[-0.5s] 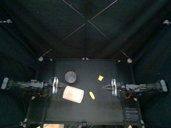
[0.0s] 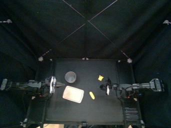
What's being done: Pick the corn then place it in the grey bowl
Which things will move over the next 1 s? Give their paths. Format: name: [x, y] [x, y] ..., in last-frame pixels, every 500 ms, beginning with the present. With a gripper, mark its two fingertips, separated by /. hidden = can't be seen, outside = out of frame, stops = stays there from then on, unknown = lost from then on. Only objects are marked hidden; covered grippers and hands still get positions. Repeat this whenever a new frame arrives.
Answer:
right gripper: [100, 86]/[100, 88] [96, 90]/[95, 93] [93, 92]/[93, 98]

